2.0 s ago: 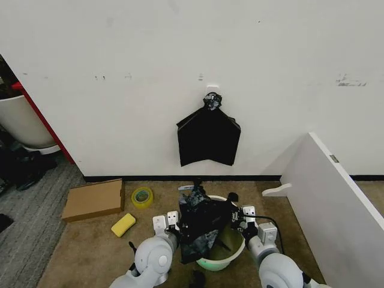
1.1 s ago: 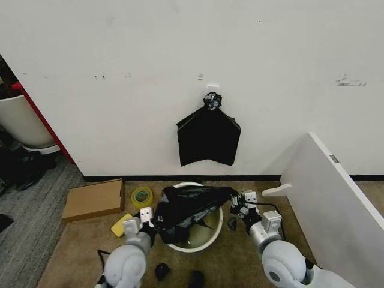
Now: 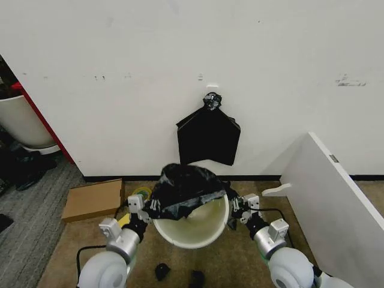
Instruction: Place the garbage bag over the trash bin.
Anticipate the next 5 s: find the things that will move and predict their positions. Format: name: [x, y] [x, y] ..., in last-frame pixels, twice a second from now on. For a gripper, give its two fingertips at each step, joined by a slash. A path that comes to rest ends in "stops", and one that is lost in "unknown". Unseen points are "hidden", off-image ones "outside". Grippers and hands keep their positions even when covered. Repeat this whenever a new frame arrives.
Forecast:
black garbage bag: [186, 191] [185, 189] [183, 187] [182, 189] [181, 192] [181, 204] [182, 205] [183, 208] [189, 210] [192, 208] [186, 190]
white trash bin: [191, 208] [186, 202] [182, 195] [180, 196] [180, 199] [179, 210] [179, 211] [181, 214] [182, 215] [186, 208] [182, 193]
robot's left gripper: [161, 189]/[161, 189] [160, 180]/[160, 180] [152, 172]/[153, 171] [153, 173]/[153, 173] [151, 182]/[151, 182] [152, 188]/[153, 188] [154, 190]/[154, 190] [154, 195]/[155, 195] [157, 196]/[158, 196] [161, 185]/[161, 185] [154, 172]/[155, 173]
robot's right gripper: [229, 188]/[229, 188] [222, 194]/[222, 194] [226, 206]/[226, 206] [236, 191]/[232, 196] [251, 168]/[232, 180] [204, 189]/[195, 209] [201, 193]/[199, 198] [202, 188]/[202, 188] [213, 179]/[213, 179] [224, 183]/[224, 183] [226, 177]/[223, 180]

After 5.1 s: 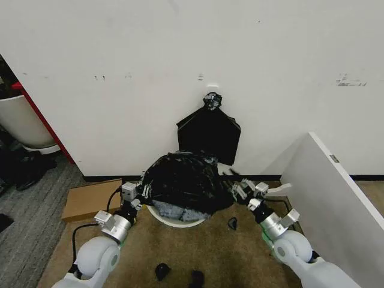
black garbage bag: [185, 186] [182, 179] [182, 179] [183, 180] [183, 182] [183, 184] [186, 185] [178, 188] [183, 191] [191, 195] [197, 197]
white trash bin: [181, 190] [179, 185] [179, 186] [180, 187] [181, 186] [183, 182] [186, 185] [178, 188] [183, 191] [191, 195] [197, 197]
robot's left gripper: [153, 172]/[153, 172] [149, 173]/[149, 173] [151, 174]/[151, 174] [152, 175]/[152, 175] [150, 174]/[150, 174] [153, 175]/[154, 175] [155, 181]/[156, 181] [149, 181]/[149, 181] [148, 182]/[148, 182] [164, 186]/[164, 186] [168, 186]/[168, 186]
robot's right gripper: [233, 169]/[227, 172] [220, 187]/[200, 203] [207, 195]/[194, 213] [198, 201]/[193, 208] [188, 216]/[187, 216] [191, 235]/[191, 235] [214, 211]/[214, 211] [222, 222]/[217, 237] [213, 193]/[196, 215] [199, 200]/[191, 202] [195, 192]/[195, 192]

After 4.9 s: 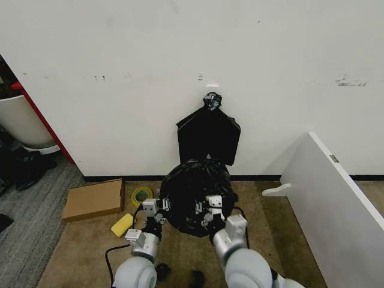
black garbage bag: [197, 197] [199, 196] [200, 196] [199, 199] [197, 199] [197, 201] [198, 202] [197, 205] [195, 201] [198, 196] [200, 196]
white trash bin: [197, 197] [199, 196] [200, 196] [199, 199] [197, 199] [197, 201] [198, 202] [197, 205] [195, 200] [198, 194] [200, 193]
robot's right gripper: [195, 193]/[195, 193] [195, 199]/[195, 199] [194, 193]/[194, 193] [207, 185]/[207, 185] [205, 184]/[205, 184] [198, 179]/[198, 179] [210, 170]/[210, 170] [210, 176]/[210, 176] [201, 198]/[200, 198] [201, 196]/[201, 196] [213, 183]/[213, 183]

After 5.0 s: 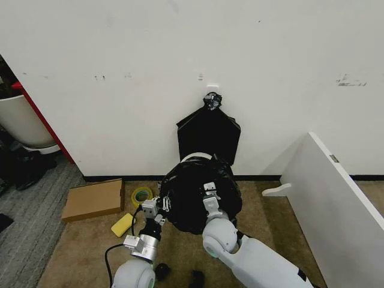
black garbage bag: [200, 196] [193, 194] [184, 188] [190, 210] [189, 212] [189, 211] [187, 211] [187, 211] [189, 210] [180, 197] [171, 187]
white trash bin: [200, 193] [193, 193] [184, 188] [191, 206] [191, 208] [190, 207] [188, 206] [189, 207] [191, 207] [181, 194] [173, 187]
robot's left gripper: [167, 182]/[168, 182] [162, 182]/[162, 182] [156, 183]/[156, 183] [162, 193]/[163, 193] [163, 194]/[163, 194] [163, 195]/[163, 195] [158, 193]/[159, 194] [160, 193]/[160, 193] [163, 194]/[163, 195] [152, 185]/[152, 185] [145, 183]/[145, 183]
robot's right gripper: [213, 183]/[213, 183] [201, 193]/[199, 193] [198, 174]/[181, 178] [225, 169]/[201, 177] [230, 172]/[208, 182] [236, 169]/[216, 176] [234, 165]/[217, 176] [231, 167]/[215, 181] [239, 163]/[222, 171] [238, 154]/[223, 168] [231, 175]/[209, 189]

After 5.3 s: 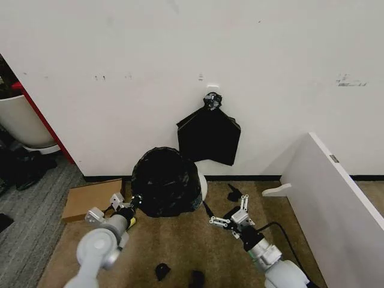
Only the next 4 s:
black garbage bag: [166, 182] [170, 184] [173, 187] [177, 191] [179, 206] [180, 222] [180, 225] stops
white trash bin: [169, 183] [174, 185] [176, 188] [177, 191] [179, 207] [181, 223] [181, 226] stops
robot's left gripper: [144, 192]/[144, 192] [148, 194]/[149, 194] [152, 193]/[153, 192] [153, 196]/[154, 195] [151, 212]/[152, 212] [154, 222]/[157, 221] [131, 218]/[147, 212] [132, 174]/[157, 177] [132, 174]/[159, 176]
robot's right gripper: [228, 186]/[206, 202] [227, 186]/[206, 202] [232, 187]/[212, 202] [232, 193]/[216, 218] [243, 168]/[218, 185] [240, 170]/[215, 187] [244, 170]/[220, 185] [266, 168]/[241, 173] [301, 177]/[272, 176]

